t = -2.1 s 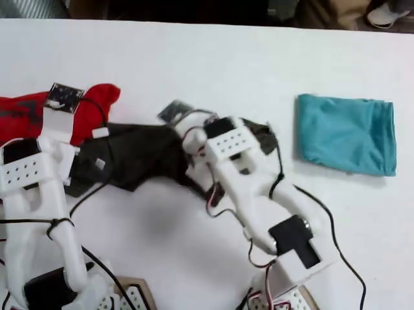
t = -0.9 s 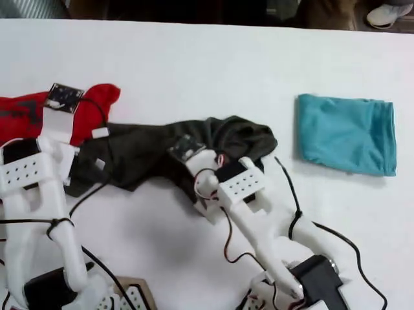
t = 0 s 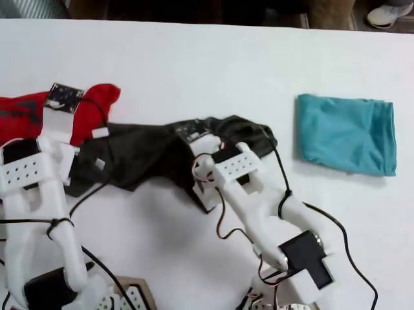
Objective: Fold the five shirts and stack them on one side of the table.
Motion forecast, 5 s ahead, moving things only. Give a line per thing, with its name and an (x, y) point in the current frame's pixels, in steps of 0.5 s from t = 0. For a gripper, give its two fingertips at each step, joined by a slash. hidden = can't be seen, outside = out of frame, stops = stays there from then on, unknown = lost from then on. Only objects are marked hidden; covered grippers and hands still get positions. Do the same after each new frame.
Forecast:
left gripper: (75, 164)/(79, 165) (75, 164)/(79, 165) (75, 164)/(79, 165) (75, 164)/(79, 165) (75, 164)/(79, 165) (75, 164)/(79, 165) (78, 157)/(82, 158) (81, 149)/(85, 151) stops
right gripper: (205, 200)/(223, 190) (210, 198)/(226, 191) (207, 200)/(220, 192) (206, 200)/(211, 197) (206, 200)/(210, 198) (217, 172)/(221, 170) (216, 171)/(220, 169) (214, 169)/(218, 168) stops

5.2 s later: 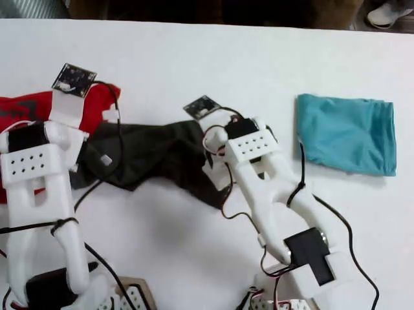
left gripper: (82, 147)/(85, 149) (84, 142)/(87, 144) (86, 137)/(90, 139) (87, 133)/(91, 135) stops
right gripper: (213, 167)/(218, 165) (221, 158)/(226, 157) (229, 149)/(234, 148) (235, 143)/(241, 141) (235, 146)/(244, 143) (234, 148)/(246, 145) (229, 149)/(245, 144) (232, 149)/(243, 145) (232, 150)/(238, 148) (233, 150)/(238, 149) (238, 143)/(242, 142)

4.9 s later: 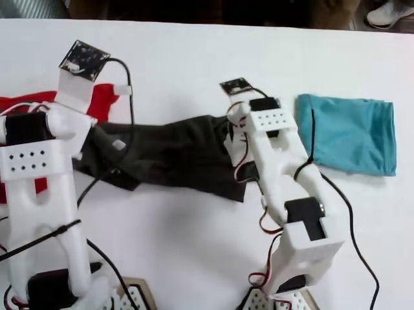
dark olive printed T-shirt: (176, 155) (179, 143) (191, 110) (203, 111) (188, 136) (147, 187) (149, 187) (145, 182) (145, 180) (169, 162) (197, 145)
left gripper: (87, 131)/(91, 133) (86, 118)/(90, 120) (73, 67)/(78, 69) (46, 57)/(52, 58) (32, 66)/(39, 66) (40, 92)/(47, 93) (56, 77)/(62, 78) (49, 66)/(54, 67) (45, 66)/(51, 66) (60, 84)/(65, 85) (79, 114)/(83, 115)
right gripper: (234, 150)/(237, 149) (263, 107)/(268, 107) (313, 40)/(320, 41) (356, 17)/(374, 17) (392, 15)/(409, 19) (388, 49)/(396, 57) (271, 103)/(303, 98) (212, 173)/(235, 163) (216, 185)/(229, 178) (251, 140)/(256, 139) (279, 98)/(283, 97)

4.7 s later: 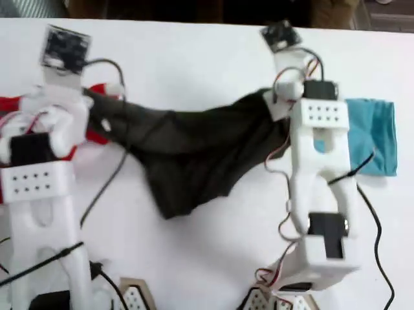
dark olive printed T-shirt: (192, 146) (200, 145) (201, 145) (194, 140) (194, 140) (193, 140) (194, 138) (197, 140) (200, 144) stops
left gripper: (73, 100)/(78, 101) (83, 124)/(87, 125) (81, 121)/(85, 123) (61, 117)/(65, 118) (59, 117)/(63, 118) (55, 119)/(59, 119) (54, 121)/(58, 122) (61, 131)/(65, 132) (73, 144)/(77, 145) stops
right gripper: (278, 105)/(283, 104) (279, 93)/(284, 92) (255, 103)/(274, 100) (197, 166)/(214, 158) (177, 200)/(191, 189) (178, 204)/(188, 194) (207, 170)/(213, 164) (217, 149)/(226, 145) (204, 160)/(219, 152) (196, 187)/(210, 177) (189, 209)/(204, 197)

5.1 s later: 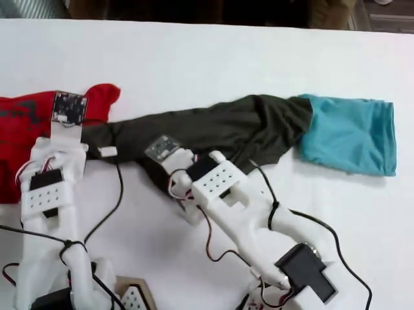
dark olive printed T-shirt: (200, 144) (200, 144) (200, 144) (200, 144) (201, 138) (207, 121) (217, 108) (227, 128) (236, 168) (236, 197) (232, 215)
left gripper: (73, 143)/(77, 144) (72, 142)/(76, 143) (72, 142)/(76, 143) (72, 141)/(76, 142) (81, 143)/(85, 143) (83, 103)/(88, 105) (67, 75)/(73, 77) (37, 77)/(43, 79) (14, 106)/(22, 106) (13, 130)/(22, 130) (3, 149)/(11, 148)
right gripper: (189, 209)/(204, 196) (187, 211)/(197, 202) (186, 204)/(190, 201) (186, 204)/(190, 201) (231, 159)/(235, 157) (292, 94)/(298, 93) (348, 43)/(355, 43) (395, 45)/(403, 44) (407, 80)/(413, 79) (409, 124)/(413, 123) (409, 167)/(413, 166)

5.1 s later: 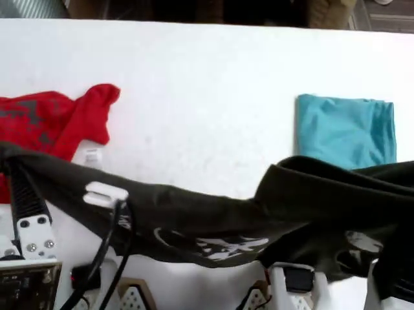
dark olive printed T-shirt: (232, 218) (226, 210) (225, 217) (216, 173) (214, 146) (212, 157) (210, 169) (209, 176) (208, 179) stops
left gripper: (0, 152)/(8, 152) (0, 141)/(5, 139) (0, 158)/(4, 155) (35, 102)/(41, 102) (82, 69)/(87, 71) (103, 90)/(107, 92) (111, 120)/(115, 122) (114, 153)/(118, 156) (113, 186)/(117, 189) (115, 202)/(118, 204) (115, 211)/(119, 214)
right gripper: (409, 176)/(413, 174) (409, 178)/(413, 177) (409, 176)/(413, 175) (366, 81)/(373, 80) (313, 26)/(320, 26) (292, 53)/(297, 53) (285, 95)/(290, 95) (282, 141)/(287, 140) (284, 183)/(289, 182) (294, 190)/(298, 189) (287, 200)/(292, 198)

